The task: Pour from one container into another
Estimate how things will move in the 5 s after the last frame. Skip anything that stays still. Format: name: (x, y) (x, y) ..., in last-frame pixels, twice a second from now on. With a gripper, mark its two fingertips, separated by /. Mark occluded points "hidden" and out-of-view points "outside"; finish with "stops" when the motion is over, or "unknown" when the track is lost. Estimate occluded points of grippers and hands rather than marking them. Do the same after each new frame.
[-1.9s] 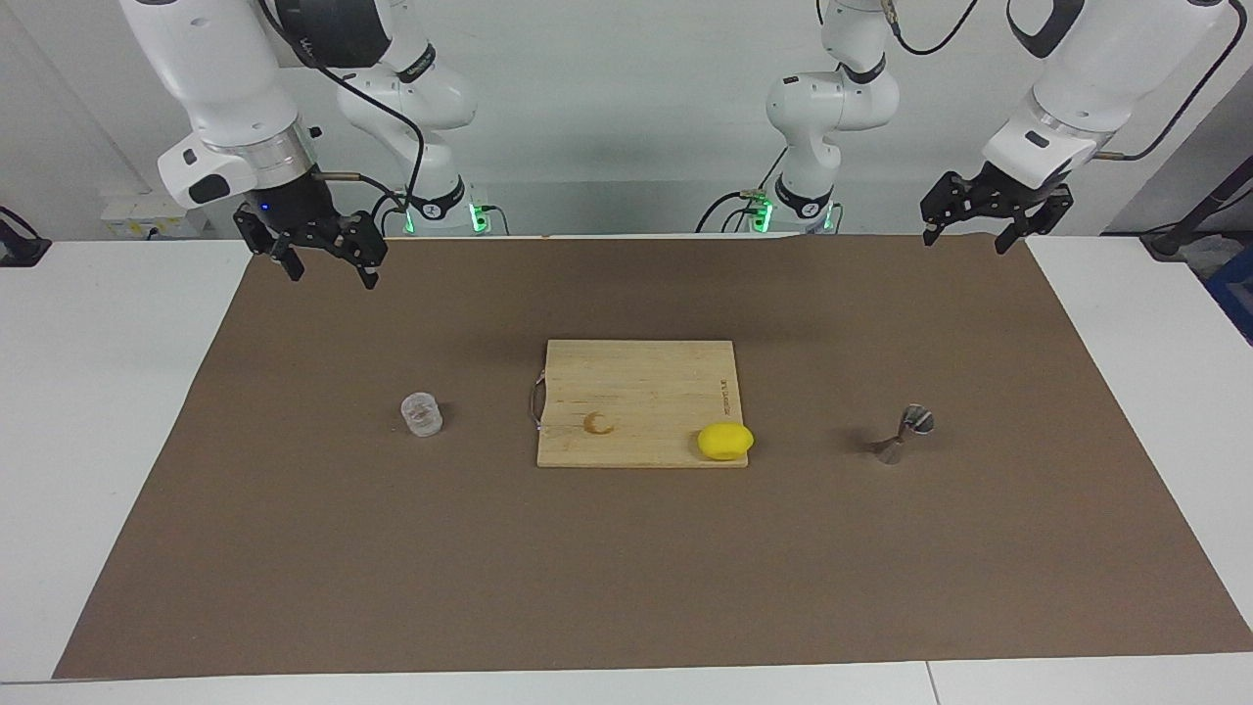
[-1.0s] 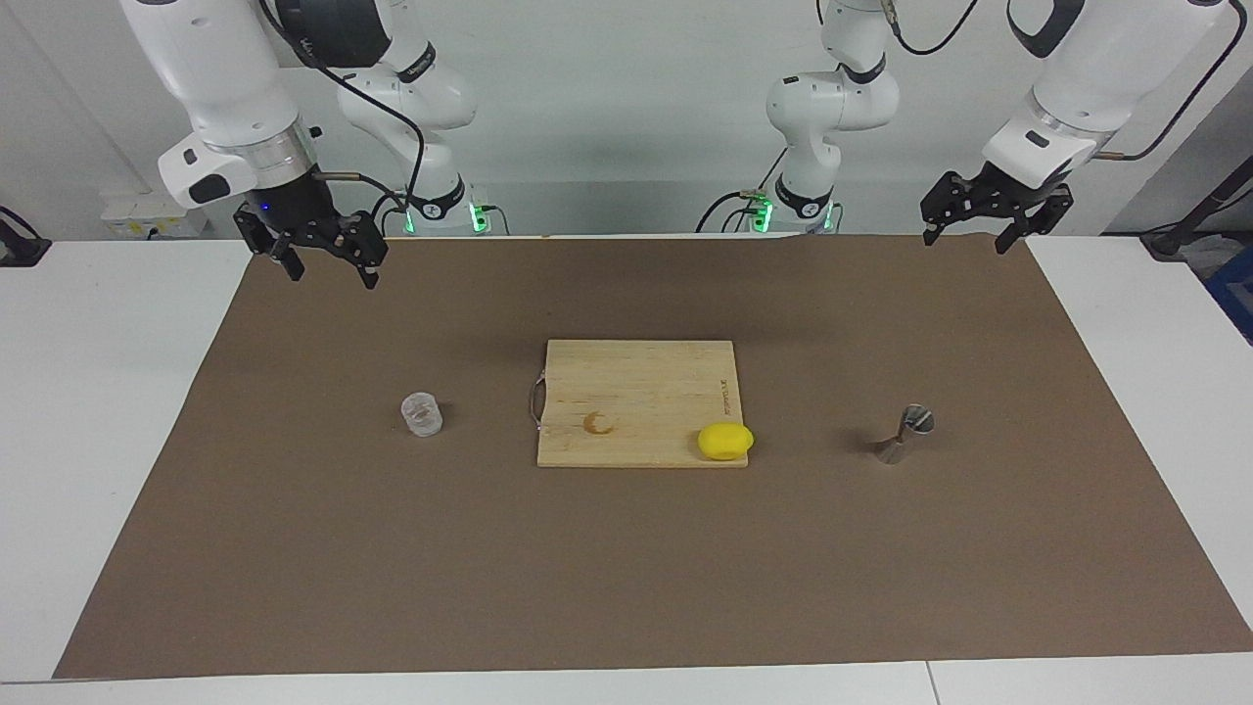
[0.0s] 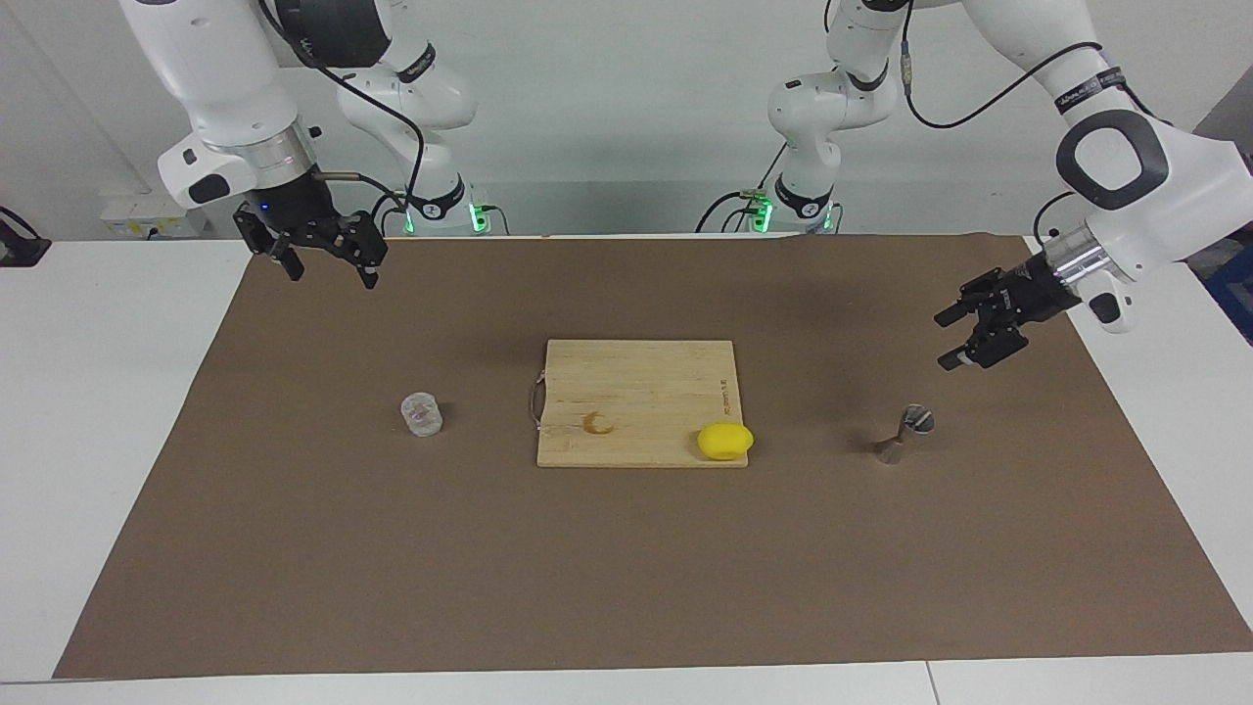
metal jigger: (905, 433) (905, 433) (905, 433) (905, 433) (905, 433) (905, 433) (905, 433) (865, 429) (818, 423) (707, 393) (605, 376)
robot's left gripper: (949, 367)/(940, 327) (968, 404)/(923, 363) (962, 413)/(911, 376) (949, 423)/(897, 388) (947, 429)/(894, 395) (941, 431)/(891, 400) (935, 432)/(899, 410) (936, 436)/(906, 418) (850, 421)/(826, 396) (710, 390)/(694, 363) (615, 376)/(600, 351)

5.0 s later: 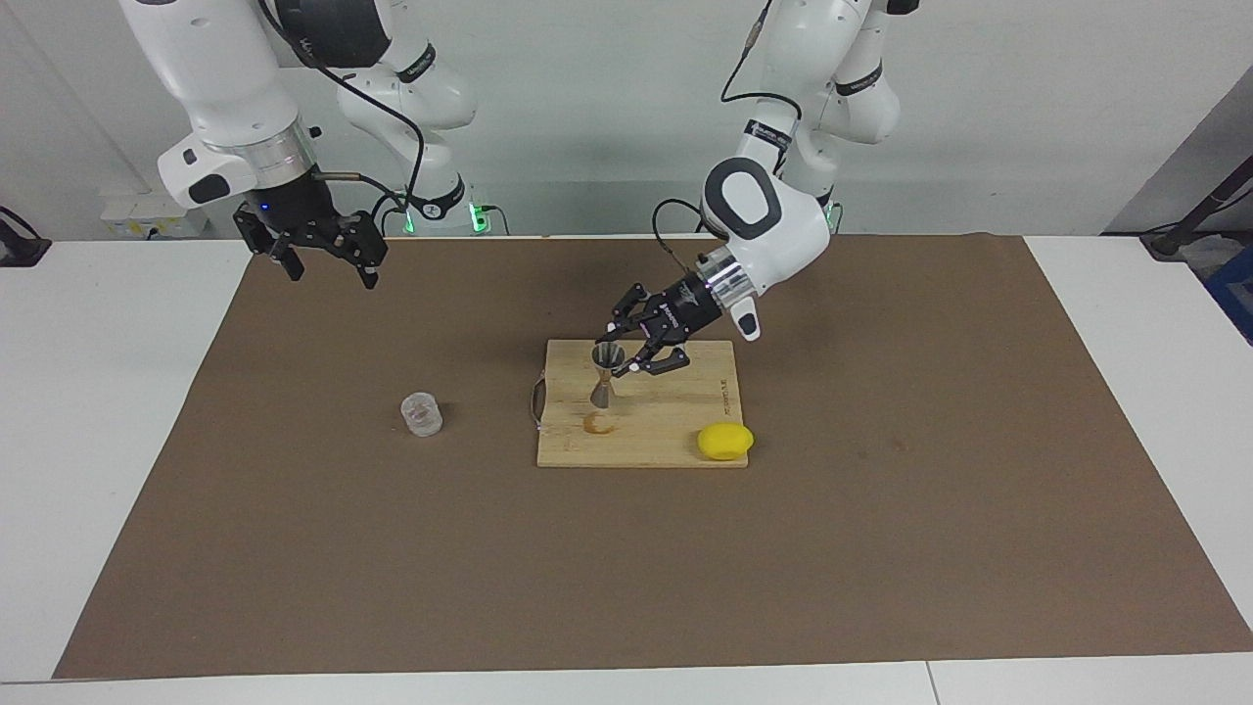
metal jigger: (605, 376) (587, 391) stops
robot's left gripper: (615, 376)/(600, 351) (592, 395)/(578, 370) (592, 395)/(578, 370) (595, 397)/(574, 359) (601, 392)/(574, 345) (666, 387)/(635, 345) (794, 423)/(761, 391) (889, 434)/(872, 403) (926, 377)/(952, 355) (933, 282)/(993, 277) (930, 253)/(995, 252)
robot's right gripper: (300, 275)/(369, 283) (289, 275)/(356, 284) (297, 272)/(360, 288) (351, 285)/(387, 320) (382, 336)/(388, 383) (399, 370)/(391, 419) (395, 386)/(387, 434) (407, 394)/(398, 441) (424, 391)/(417, 437) (430, 404)/(426, 430) (440, 394)/(435, 420)

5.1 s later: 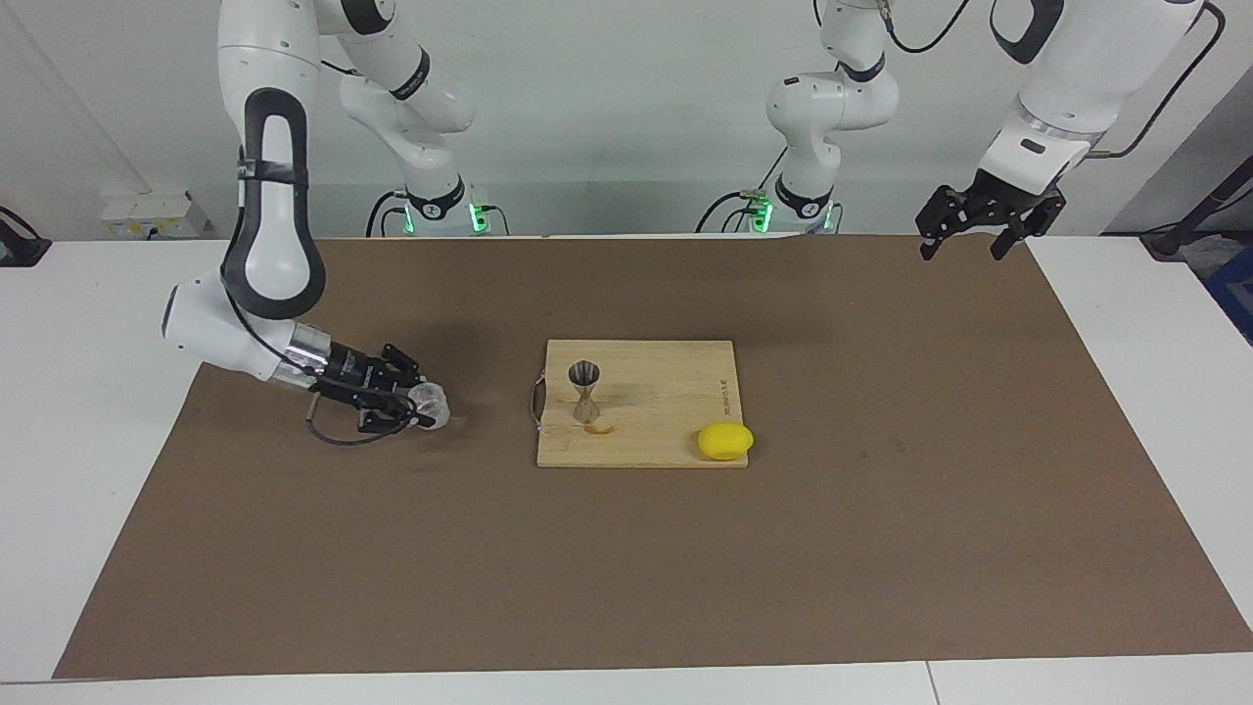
small clear glass: (429, 405) (494, 389) (522, 382) (544, 378) (549, 379) (544, 376) (545, 373) (548, 374) (548, 376) (529, 382) (459, 399)
robot's right gripper: (455, 388)/(450, 415) (499, 381)/(496, 407) (523, 375)/(522, 402) (546, 370)/(547, 396) (549, 370)/(554, 395) (543, 368)/(552, 391) (546, 365)/(556, 388) (549, 363)/(557, 387) (544, 366)/(548, 392) (514, 378)/(515, 405) (465, 389)/(463, 415)

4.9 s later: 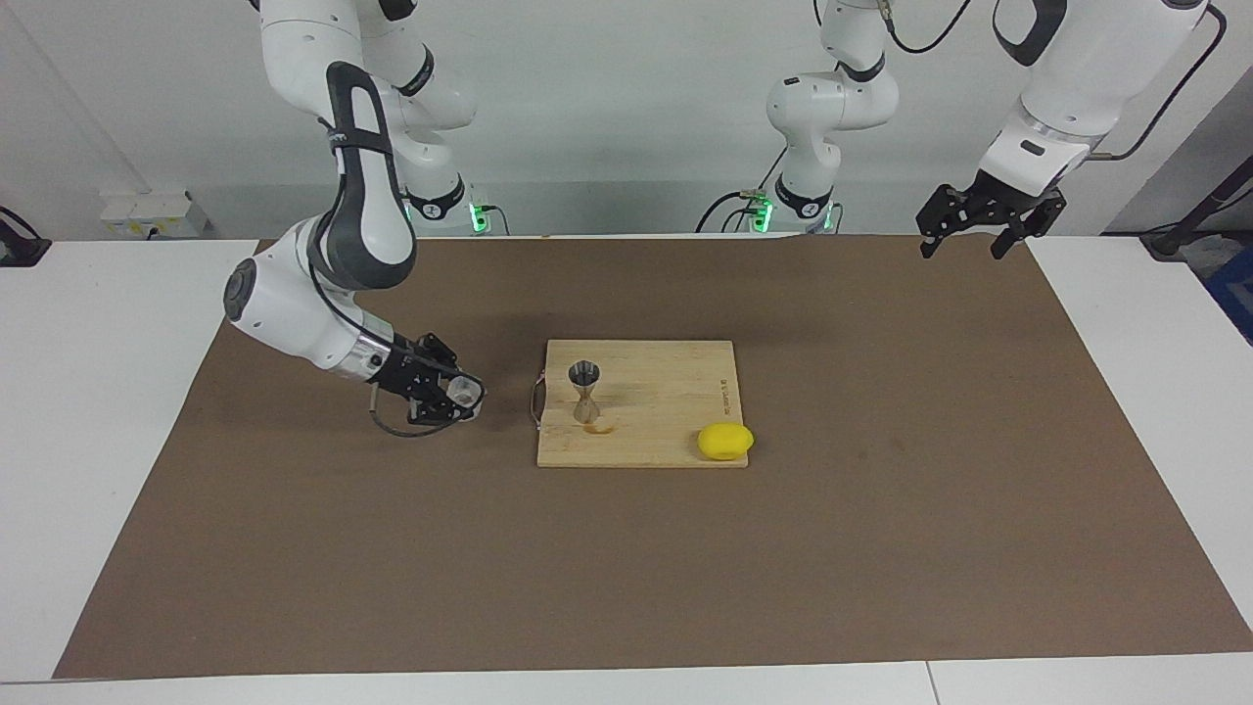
small clear glass: (464, 398) (430, 406) (423, 410) stops
robot's right gripper: (471, 387)/(470, 414) (435, 398)/(431, 423) (430, 401)/(427, 428) (402, 390)/(391, 437) (381, 366)/(387, 409) (403, 364)/(448, 384) (364, 333)/(423, 342) (296, 289)/(359, 300) (297, 277)/(364, 287) stops

